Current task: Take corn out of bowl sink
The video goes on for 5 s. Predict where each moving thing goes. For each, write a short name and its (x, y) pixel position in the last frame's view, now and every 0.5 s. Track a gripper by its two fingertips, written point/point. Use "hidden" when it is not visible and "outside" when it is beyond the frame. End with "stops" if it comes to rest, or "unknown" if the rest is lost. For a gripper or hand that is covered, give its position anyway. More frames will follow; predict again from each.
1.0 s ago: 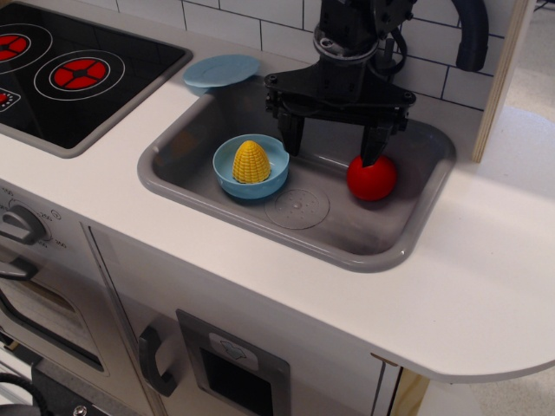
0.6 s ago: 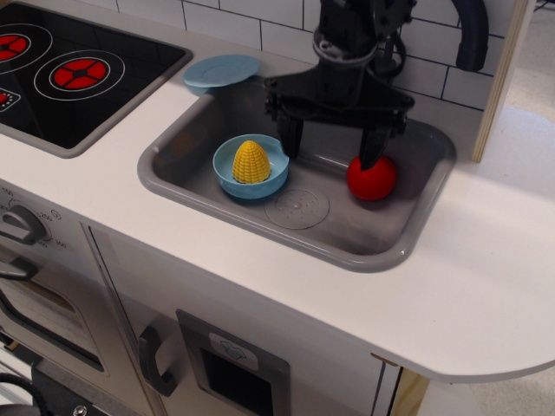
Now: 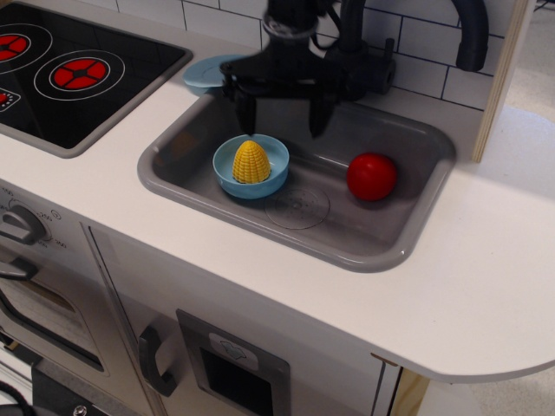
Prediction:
yellow toy corn: (251, 164) (251, 164) (251, 164) (248, 164) (237, 165) (240, 150) (255, 126) (276, 164) (293, 216) (286, 221) (284, 224)
black robot gripper: (249, 134)/(316, 136) (226, 129)/(290, 131) (212, 145)/(274, 147) (206, 158)/(266, 162) (219, 160)/(252, 162) (222, 146)/(255, 145) (234, 122)/(270, 119) (255, 159)/(291, 159) (272, 211)/(309, 215) (263, 201)/(312, 206) (259, 177)/(330, 181)

